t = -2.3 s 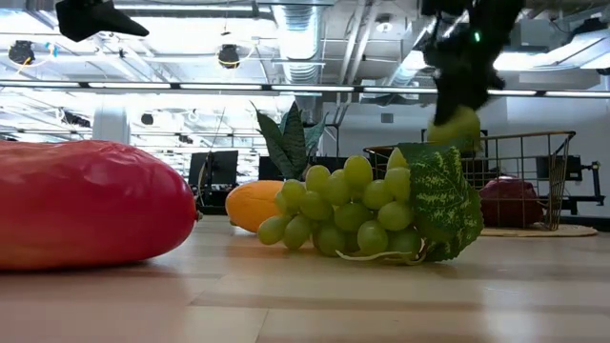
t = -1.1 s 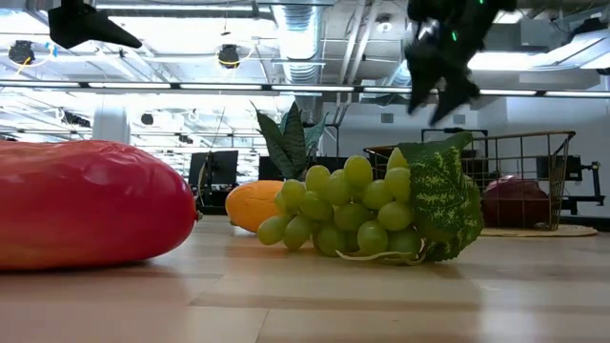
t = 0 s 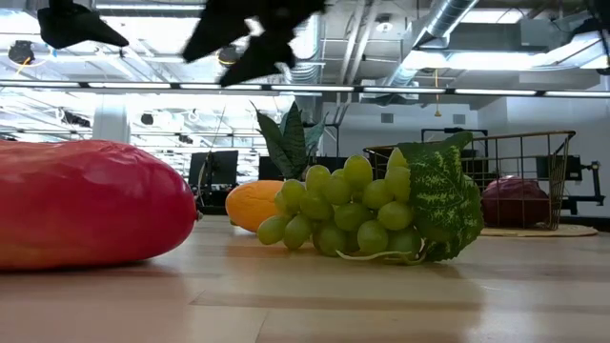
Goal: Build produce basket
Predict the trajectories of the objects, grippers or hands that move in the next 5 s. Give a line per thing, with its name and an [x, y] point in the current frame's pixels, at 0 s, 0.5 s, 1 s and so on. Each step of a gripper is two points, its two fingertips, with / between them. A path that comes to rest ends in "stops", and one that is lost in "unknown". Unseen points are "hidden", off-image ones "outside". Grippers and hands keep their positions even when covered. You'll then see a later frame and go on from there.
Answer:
green lime: hidden hidden hidden hidden [214, 157] [327, 59] [398, 96] hidden hidden hidden hidden
robot's left gripper: [127, 44]/outside [124, 31]/outside [122, 34]/outside [124, 35]/outside [125, 35]/outside [129, 37]/outside [132, 41]/outside [134, 42]/outside [131, 46]/outside stops
robot's right gripper: [182, 56]/[220, 84] [62, 83]/[109, 102] [79, 170]/[106, 173] [118, 198]/[135, 198] [155, 120]/[171, 135] [324, 36]/[325, 55] [395, 79]/[399, 89] [403, 160]/[411, 162] [405, 168]/[418, 169] [371, 94]/[384, 113] [300, 94]/[328, 116]

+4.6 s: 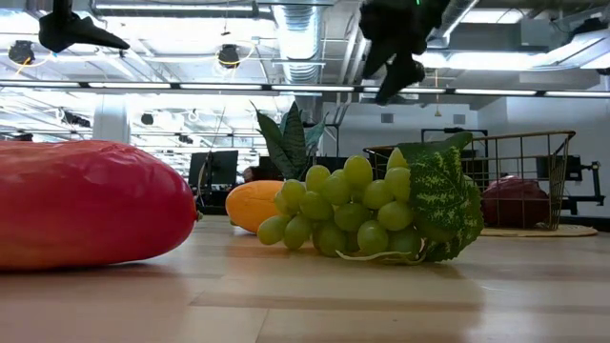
orange mango: [267, 207] [267, 207] [274, 181] [292, 116] [333, 68] [451, 93] [497, 145] [501, 154] [498, 160] stops
robot's left gripper: [130, 47]/outside [127, 49]/outside [125, 53]/[136, 3] [124, 55]/[134, 6] [124, 55]/[136, 7] [124, 58]/[138, 13] [123, 60]/[140, 17] [120, 64]/[138, 22] [120, 64]/[138, 22] [117, 66]/[134, 23] [114, 67]/[127, 23]
robot's right gripper: [362, 80]/[378, 104] [271, 101]/[303, 125] [247, 199]/[286, 205] [259, 197]/[286, 201] [310, 41]/[326, 59] [450, 95]/[458, 91] [485, 150]/[484, 147] [492, 158]/[488, 160] [469, 116]/[469, 127] [393, 35]/[402, 68] [273, 1]/[288, 57]

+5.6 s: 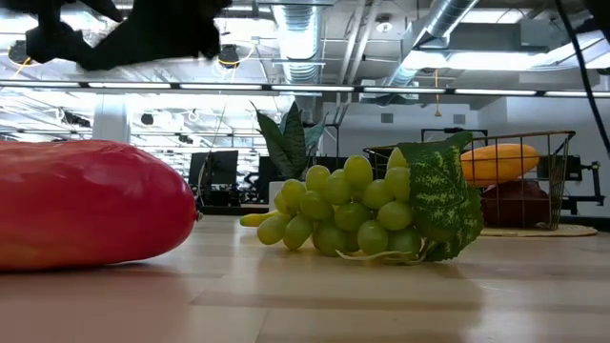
red mango: [72, 205] [98, 185] [230, 71] [365, 43] [461, 109] [501, 139] [508, 156] [512, 166] stops
robot's left gripper: [112, 68]/[122, 25] [109, 70]/[119, 27] [109, 70]/[119, 28] [108, 74]/[120, 32] [113, 72]/[129, 32] stops
robot's right gripper: outside/[87, 65] [51, 231]/[127, 227] [182, 18]/[205, 61] [391, 32]/[394, 40] [481, 134]/[487, 131] [487, 155]/[493, 154] [487, 146]/[496, 150] [400, 46]/[416, 76] [350, 144]/[378, 160] [342, 196]/[372, 204] [349, 230]/[376, 232]

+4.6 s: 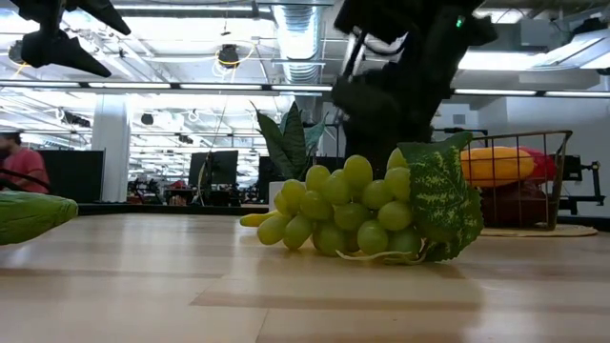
yellow banana: [319, 219] [318, 219] [316, 219] [316, 219] [324, 215] [374, 101] [446, 117] [484, 137] [493, 153] [496, 158] [497, 159]
robot's right gripper: [342, 201]/[372, 208] [349, 212]/[373, 216] [347, 130]/[351, 134] [322, 202]/[339, 209] [348, 232]/[355, 231] [363, 115]/[369, 121] [447, 114]/[455, 114] [477, 152]/[486, 151] [480, 168]/[490, 166] [471, 150]/[483, 149] [347, 29]/[352, 53]

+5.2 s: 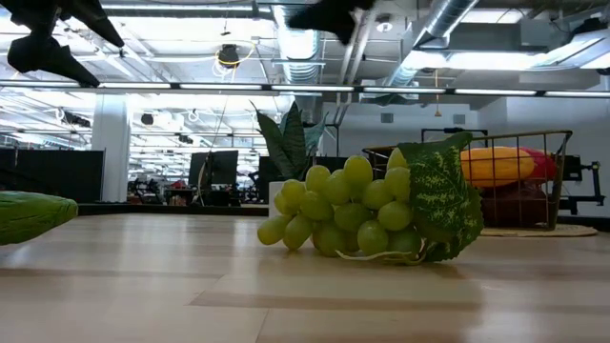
green cucumber: [13, 217] [13, 217] [13, 217] [22, 221] [64, 161] [194, 30] [362, 62] hidden hidden hidden hidden
robot's right gripper: outside/[292, 29] outside outside outside outside [246, 3]/[244, 16] [409, 37]/[405, 45] [440, 124]/[435, 127] [442, 160]/[433, 161] [445, 166]/[431, 166] [412, 66]/[408, 79]

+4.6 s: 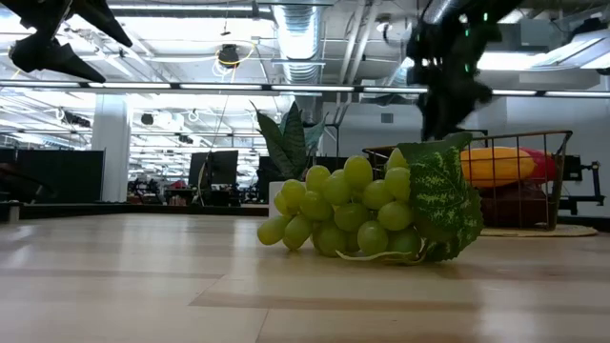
bunch of green grapes: [376, 205] [376, 205] [376, 205] [385, 206] [393, 207] [398, 207] [401, 208] [400, 210] [400, 194] [380, 86] [385, 43]
robot's left gripper: [106, 81]/[132, 48] [102, 84]/[127, 52] [100, 86]/[123, 54] stops
robot's right gripper: [437, 147]/[424, 147] [412, 41]/[408, 64] outside/[392, 39] [340, 132]/[353, 155] [349, 194]/[360, 203] [493, 94]/[470, 130] [484, 135]/[454, 147] [518, 219]/[483, 208] [490, 211]/[489, 211] [422, 2]/[422, 3] outside

